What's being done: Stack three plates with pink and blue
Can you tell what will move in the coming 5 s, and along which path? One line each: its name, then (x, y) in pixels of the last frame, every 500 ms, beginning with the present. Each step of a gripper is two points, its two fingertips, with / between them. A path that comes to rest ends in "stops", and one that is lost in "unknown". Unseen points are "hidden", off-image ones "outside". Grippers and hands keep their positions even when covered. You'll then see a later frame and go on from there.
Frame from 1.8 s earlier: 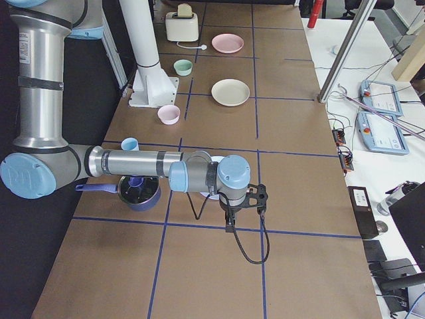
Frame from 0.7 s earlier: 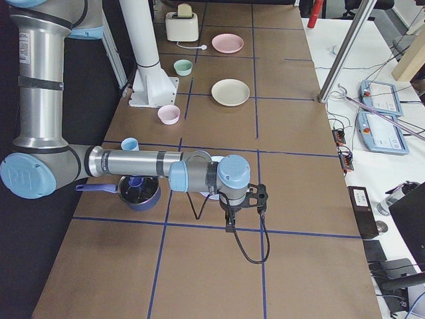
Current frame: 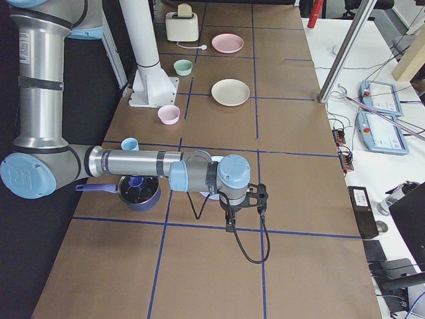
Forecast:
robot's left gripper: outside outside outside (233, 7)/(234, 11) (229, 19)/(231, 24) (227, 28)/(229, 33) (226, 33)/(227, 37) (226, 35)/(226, 38) (226, 37)/(226, 38) (223, 36)/(223, 36) (230, 30)/(231, 30)

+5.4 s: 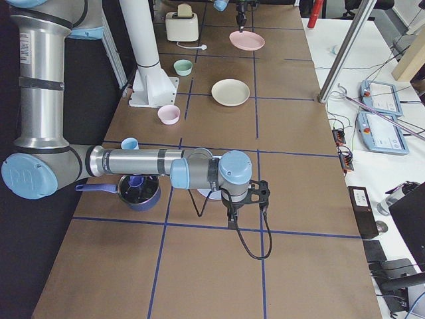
pink plate: (247, 41) (242, 60) (236, 79) (231, 83) (227, 87) (228, 88) (229, 90) stops
robot's left gripper: (239, 36)/(239, 36) (237, 53)/(238, 53) (227, 69)/(227, 70) (220, 75)/(220, 75) (218, 75)/(220, 76) (220, 64)/(226, 68) (222, 47)/(227, 52) (223, 30)/(226, 35) (223, 24)/(225, 29) stops
robot's right gripper: (233, 199)/(232, 223) (234, 197)/(234, 221) (235, 194)/(235, 218) (235, 193)/(235, 217) (234, 194)/(234, 218) (233, 194)/(233, 217) (228, 189)/(226, 210) (223, 190)/(221, 210) (219, 189)/(217, 208) (217, 193)/(216, 204) (217, 197)/(216, 199)

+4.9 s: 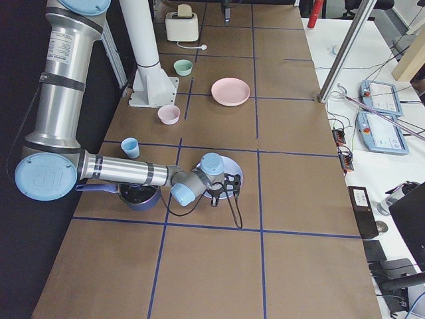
blue plate: (218, 177) (228, 153) (237, 128) (243, 104) (238, 86) (235, 88) (232, 90) stops
robot's left gripper: (223, 22)/(225, 27) (222, 21)/(225, 26) (223, 13)/(225, 18) (229, 3)/(229, 10) outside/(233, 3) outside/(233, 2) outside/(233, 2) outside/(233, 2) outside outside outside
robot's right gripper: (217, 198)/(217, 200) (218, 189)/(218, 191) (231, 158)/(230, 159) (241, 121)/(241, 122) (232, 99)/(232, 100) (225, 97)/(225, 98) (226, 95)/(225, 99) (234, 89)/(230, 102) (237, 105)/(238, 119) (237, 138)/(242, 154) (232, 189)/(239, 210)

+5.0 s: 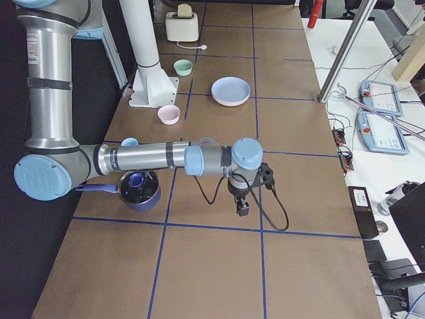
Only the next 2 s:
robot's right gripper: (232, 188)/(239, 210) (222, 210)/(226, 235) stops

